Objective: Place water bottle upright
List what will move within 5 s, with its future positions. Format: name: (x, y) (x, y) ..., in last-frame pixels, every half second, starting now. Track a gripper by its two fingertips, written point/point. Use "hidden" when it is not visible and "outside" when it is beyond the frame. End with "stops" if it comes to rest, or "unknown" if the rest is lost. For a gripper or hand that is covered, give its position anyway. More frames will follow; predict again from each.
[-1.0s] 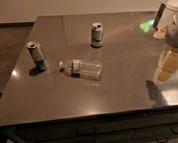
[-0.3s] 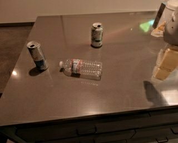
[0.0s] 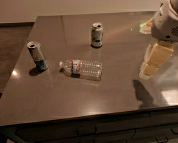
clear plastic water bottle: (82, 68) (82, 68) (82, 68) (82, 68) (82, 68) (82, 68) (82, 68) (82, 68) (84, 66) (85, 61) (85, 55)
robot gripper: (144, 77)/(140, 31) (120, 74)/(119, 29) (95, 73)/(97, 28) (78, 73)/(83, 30) (71, 76)/(75, 35) (67, 79)/(71, 40) (67, 80)/(72, 45) (72, 76)/(75, 57) (75, 72)/(78, 59) (75, 65)/(78, 53) (76, 58)/(79, 47)

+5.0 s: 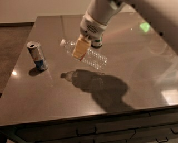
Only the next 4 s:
clear plastic water bottle: (85, 55) (84, 51) (86, 49) (88, 48) (91, 48) (92, 50) (93, 52) (94, 53) (95, 55)
robot gripper: (76, 58)/(79, 47) (76, 55)/(78, 44) (78, 52)/(80, 42) (82, 50)/(83, 40) (85, 49)/(86, 40) (86, 50)/(90, 42) (88, 55)/(93, 41) (89, 61)/(98, 39) (90, 67)/(102, 37)

